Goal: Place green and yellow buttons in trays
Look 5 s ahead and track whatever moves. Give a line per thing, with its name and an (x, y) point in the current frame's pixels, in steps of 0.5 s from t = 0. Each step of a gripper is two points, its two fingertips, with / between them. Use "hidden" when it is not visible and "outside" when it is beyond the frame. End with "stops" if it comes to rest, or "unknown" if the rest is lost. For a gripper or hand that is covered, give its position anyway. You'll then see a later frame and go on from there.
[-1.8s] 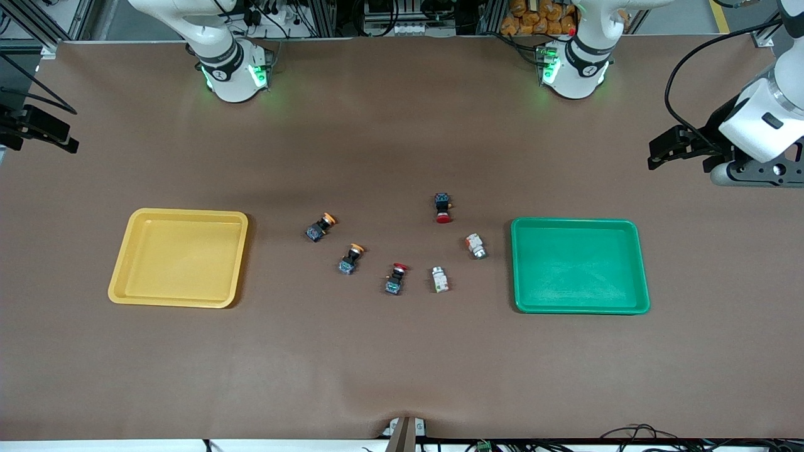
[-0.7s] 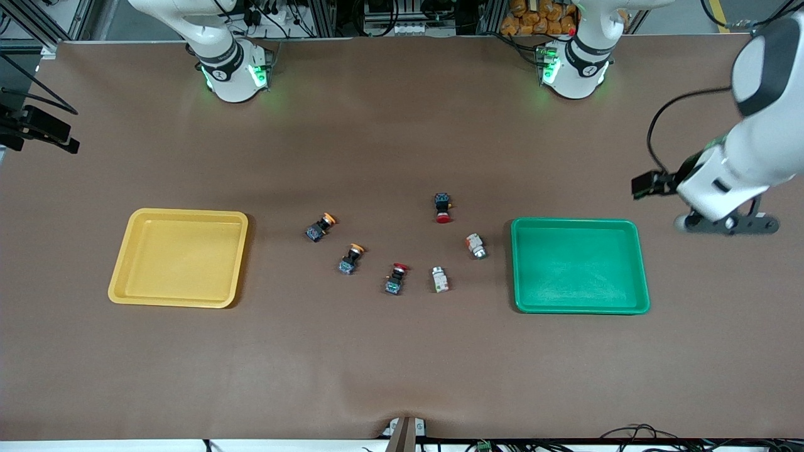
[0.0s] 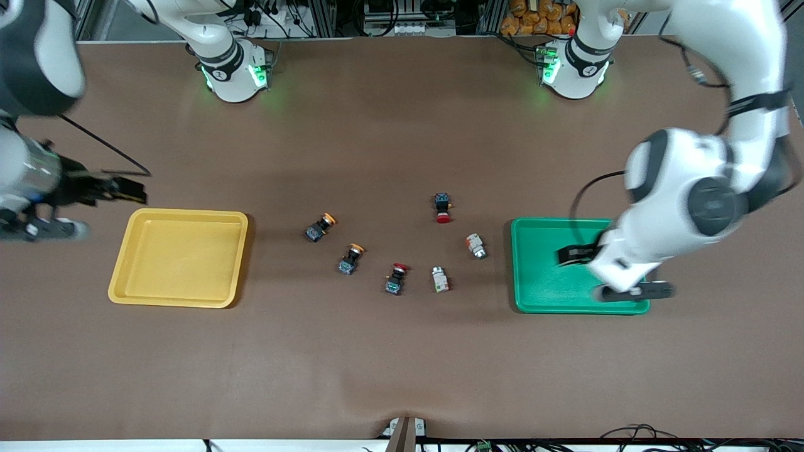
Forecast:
yellow-capped black button: (320, 227) (320, 227) (320, 227) (320, 227) (320, 227) (320, 227) (320, 227) (318, 229) (260, 244) (196, 259) (175, 262)
white button with red tab: (475, 246) (475, 246) (475, 246) hidden hidden hidden hidden (545, 262) hidden hidden hidden
robot's left gripper: (562, 264)/(603, 261) (492, 273)/(527, 263) (474, 267)/(507, 257) (467, 262)/(497, 252) (463, 253)/(491, 243) (471, 251)/(482, 247) (514, 257)/(526, 254) (544, 265)/(556, 263) (530, 271)/(554, 267) (490, 275)/(526, 272) (452, 274)/(486, 268)
robot's right gripper: (97, 201)/(144, 199) (162, 248)/(203, 243) (222, 255)/(258, 251) (252, 244)/(284, 250) (287, 226)/(317, 240) (291, 222)/(319, 238) (307, 221)/(331, 235) (315, 227)/(327, 234) (260, 241)/(274, 247) (180, 265)/(196, 267) (142, 266)/(156, 266)

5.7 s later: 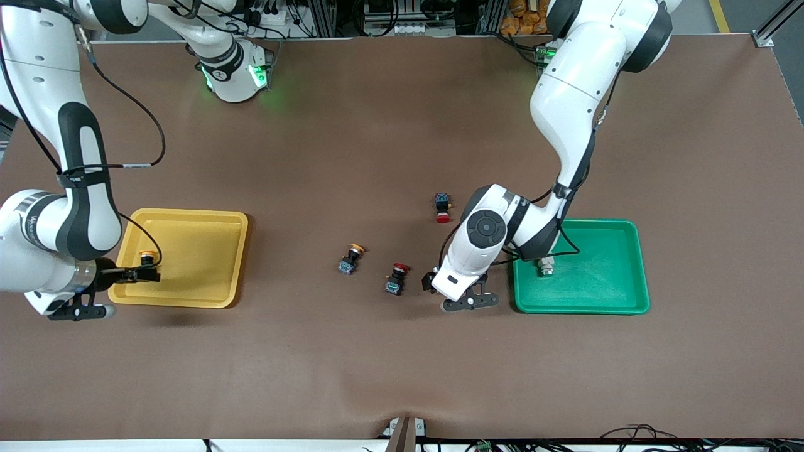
yellow-capped black button: (350, 259) (350, 259) (350, 259) (350, 259) (351, 259) (353, 259) (349, 262) (309, 273) (257, 280) (228, 275) (198, 271)
robot's left gripper: (432, 291)/(465, 286) (432, 289)/(457, 286) (436, 288)/(449, 287) (465, 294)/(477, 293) (533, 283)/(546, 282) (572, 275)/(584, 274) (567, 283)/(589, 279) (596, 286)/(631, 278) (621, 274)/(661, 267) (654, 224)/(703, 224) (672, 170)/(725, 172)
robot's right gripper: (123, 278)/(157, 276) (165, 291)/(200, 292) (254, 270)/(288, 282) (322, 256)/(351, 272) (332, 254)/(360, 270) (344, 257)/(358, 264) (345, 262)/(357, 268) (310, 269)/(323, 274) (208, 285)/(221, 287) (165, 269)/(181, 269) (119, 273)/(157, 269)

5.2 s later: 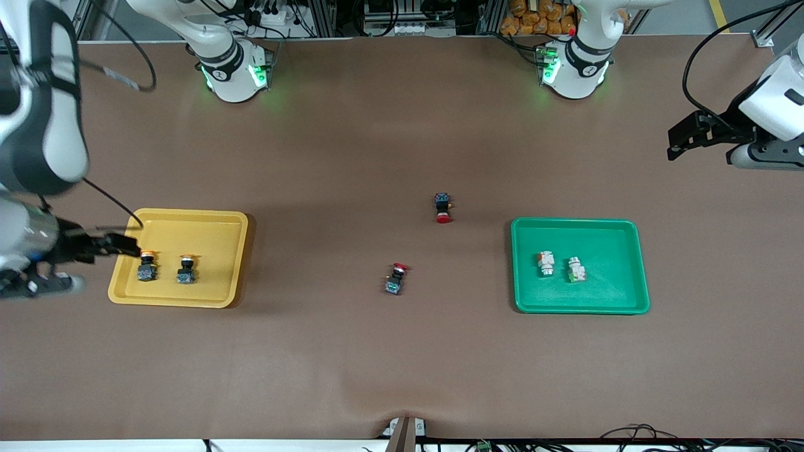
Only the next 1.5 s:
robot's right gripper: (96, 260)/(139, 254) (62, 193)/(107, 191) (49, 169)/(96, 168) (41, 164)/(88, 165)

